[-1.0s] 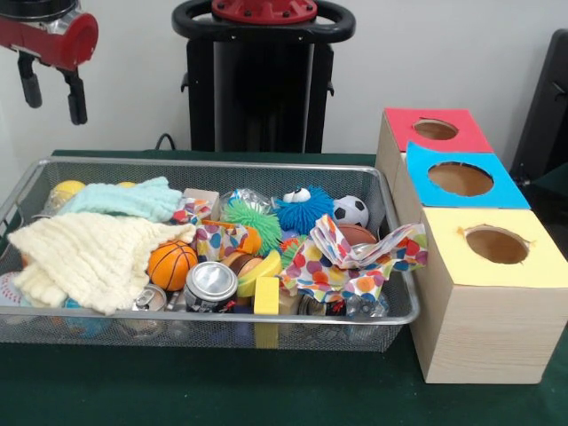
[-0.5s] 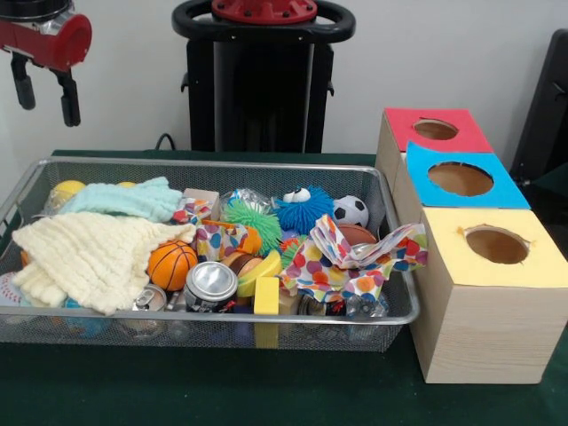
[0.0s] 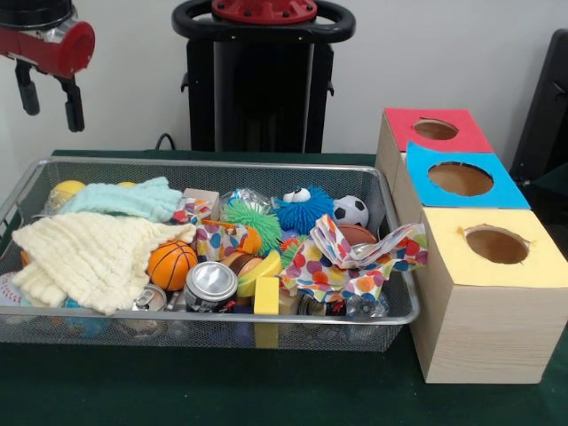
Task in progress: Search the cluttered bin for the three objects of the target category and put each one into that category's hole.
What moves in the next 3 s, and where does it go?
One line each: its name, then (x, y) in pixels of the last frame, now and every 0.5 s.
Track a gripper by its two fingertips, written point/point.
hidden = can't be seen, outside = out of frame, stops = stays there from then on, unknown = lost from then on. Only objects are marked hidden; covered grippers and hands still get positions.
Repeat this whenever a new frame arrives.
gripper: (63, 125)/(30, 113) (87, 147)/(53, 136) (126, 169)/(92, 159) (166, 174)/(131, 165) (177, 179)/(142, 171) (201, 195)/(167, 187) (232, 201)/(199, 193)

